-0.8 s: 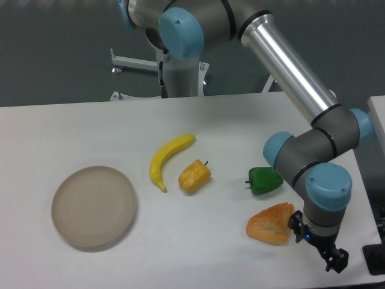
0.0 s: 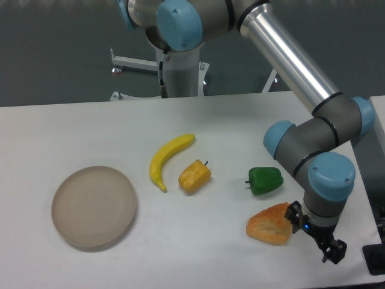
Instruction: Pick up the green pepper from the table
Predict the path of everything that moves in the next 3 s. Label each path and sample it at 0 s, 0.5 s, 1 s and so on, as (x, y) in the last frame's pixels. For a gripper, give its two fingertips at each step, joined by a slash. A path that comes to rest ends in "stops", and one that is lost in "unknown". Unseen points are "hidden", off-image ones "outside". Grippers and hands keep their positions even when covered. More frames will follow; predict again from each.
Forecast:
black two-finger gripper: (294, 232)/(324, 261) (284, 203)/(309, 232) (273, 175)/(294, 204) (268, 166)/(287, 196) (263, 161)/(279, 190) (258, 163)/(273, 193) (254, 167)/(269, 194)

